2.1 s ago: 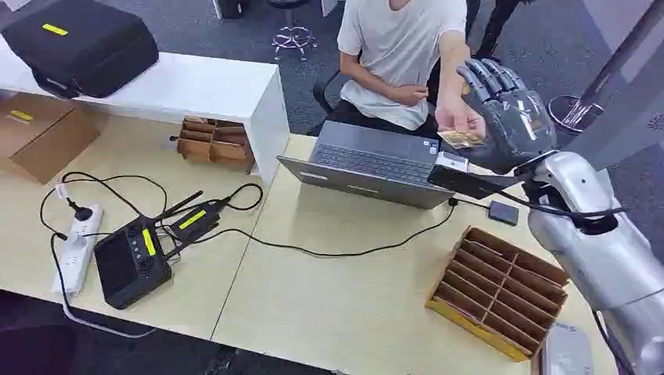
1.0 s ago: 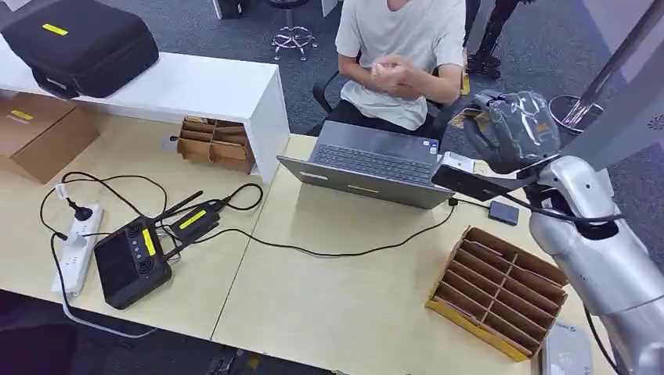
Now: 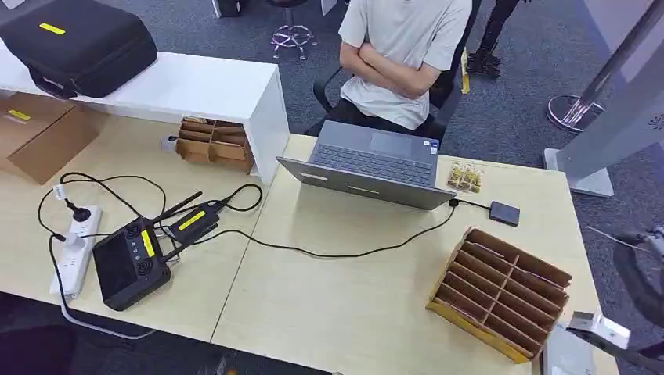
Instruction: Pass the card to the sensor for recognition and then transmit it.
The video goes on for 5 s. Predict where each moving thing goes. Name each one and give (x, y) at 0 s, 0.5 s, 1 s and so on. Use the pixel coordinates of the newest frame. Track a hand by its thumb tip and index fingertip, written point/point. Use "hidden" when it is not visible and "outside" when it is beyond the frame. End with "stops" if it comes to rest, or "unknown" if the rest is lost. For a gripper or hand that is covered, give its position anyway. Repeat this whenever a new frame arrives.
yellow printed card: (614, 238) (658, 269) hidden hidden hidden hidden (593, 363) (580, 371) (576, 373) (563, 369) (550, 353)
robot hand: (621, 248)/(621, 236) outside outside outside outside outside (600, 368)/(594, 356) (588, 373)/(581, 364) (582, 373)/(575, 367) (571, 373)/(565, 361) (559, 359)/(551, 347)

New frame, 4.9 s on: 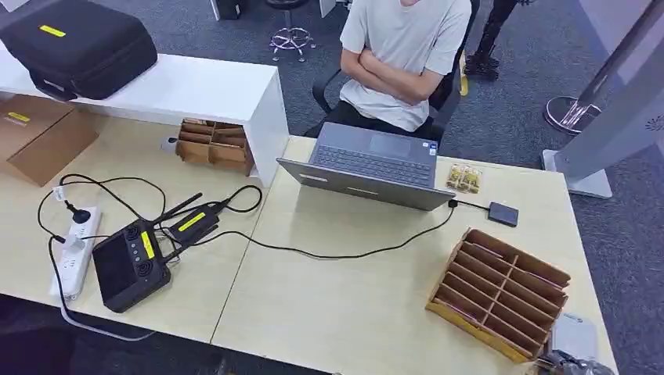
yellow printed card: (547, 364) (588, 296) (636, 186) (588, 98) (462, 81) (416, 83) (419, 93) hidden (464, 175) (465, 179) (461, 180)
robot hand: (557, 370)/(549, 356) (594, 302)/(591, 291) (643, 193)/(642, 181) (592, 106)/(585, 92) (470, 92)/(458, 71) (428, 96)/(403, 51) (432, 117)/(407, 56) (453, 185)/(448, 133) (503, 283)/(513, 245) (485, 310)/(496, 273) (435, 343)/(443, 292)
human hand on the right: (366, 51)/(359, 57) (365, 51)/(358, 58) (425, 86)/(417, 97) (500, 128)/(489, 143) (458, 108)/(444, 121) (435, 99)/(416, 112) (436, 109)/(423, 116) (462, 159)/(469, 174) (455, 168)/(470, 184) (453, 168)/(474, 185) (451, 170)/(462, 187)

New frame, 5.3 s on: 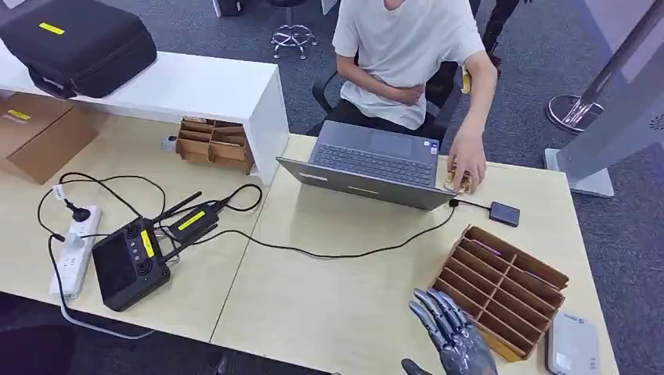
yellow printed card: hidden hidden (455, 309) (455, 309) (455, 309) (455, 309) (452, 316) (450, 321) (449, 325) stops
brown cardboard divider box: (495, 293) (495, 293) (495, 293) (495, 293) (495, 293) (495, 294) (496, 299) (496, 303) (495, 307) stops
robot hand: (405, 363)/(411, 304) (413, 346)/(422, 288) (437, 332)/(448, 277) (454, 332)/(467, 277) (463, 336)/(476, 280) (466, 337)/(475, 291) (474, 324)/(474, 306) (477, 319)/(474, 306) (475, 318)/(471, 306) (472, 317)/(468, 306) (461, 323)/(481, 280)
human hand on the right: (449, 171)/(455, 187) (449, 174)/(455, 187) (448, 179)/(456, 188) (432, 156)/(440, 166) (402, 107)/(404, 118) (361, 42)/(354, 48) (367, 46)/(359, 54) stops

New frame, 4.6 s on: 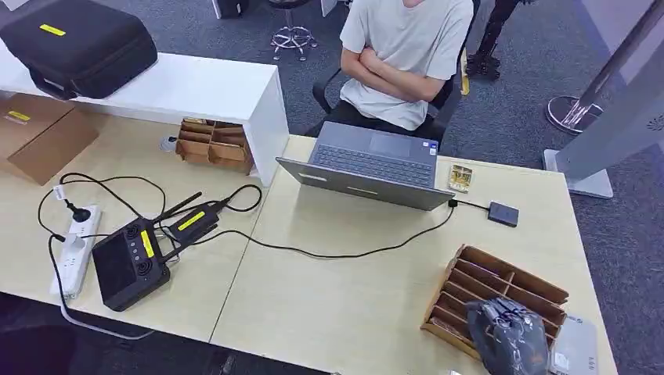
robot hand: (472, 316)/(469, 305) (459, 324)/(483, 273) (458, 325)/(489, 282) (467, 322)/(518, 290) (465, 327)/(517, 294) (442, 345)/(477, 302) (430, 358)/(451, 308) (436, 360)/(450, 308) (443, 362)/(456, 308) (446, 359)/(456, 315) (452, 347)/(454, 327)

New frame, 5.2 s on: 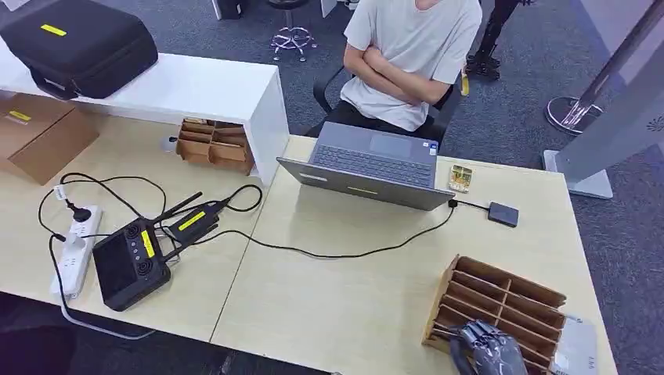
yellow printed card: (451, 335) (450, 339) (450, 333) (471, 271) (480, 205) (471, 160) (462, 116) (457, 113) (453, 122) (453, 140) (462, 172)
robot hand: (454, 342)/(453, 331) (452, 344)/(455, 333) (452, 339)/(453, 328) (474, 284)/(475, 271) (483, 222)/(486, 207) (476, 176)/(478, 161) (468, 129)/(470, 115) (460, 126)/(463, 96) (453, 134)/(456, 85) (453, 137)/(457, 73) (573, 126)/(582, 59)
human hand on the right: (370, 47)/(363, 54) (372, 47)/(364, 53) (393, 73)/(388, 81) (453, 123)/(446, 138) (481, 142)/(472, 161) (479, 141)/(469, 159) (477, 140)/(465, 157) (469, 133)/(459, 150) (460, 126)/(451, 141) (457, 129)/(449, 142) (456, 160)/(457, 171)

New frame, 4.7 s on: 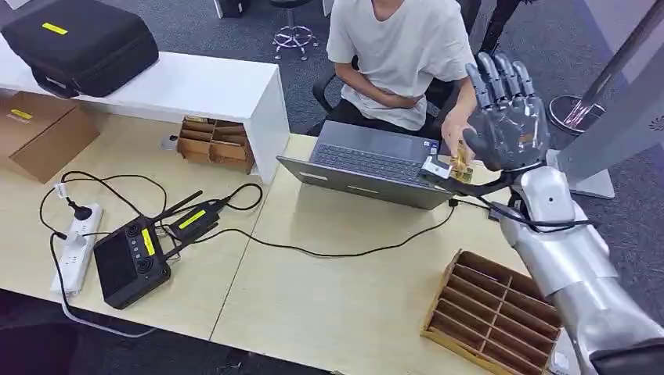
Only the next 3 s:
yellow printed card: (461, 164) (463, 177) stops
brown cardboard divider box: (494, 316) (494, 316) (494, 316) (494, 316) (492, 313) (483, 300) (475, 290)
robot hand: (467, 132)/(469, 66) (644, 122)/(658, 54) outside outside outside outside outside
human hand on the right: (467, 148)/(455, 157) (449, 168)/(459, 180) (447, 175)/(459, 186) (464, 215)/(490, 234) (475, 246)/(512, 269) (464, 237)/(493, 257) (454, 230)/(478, 247)

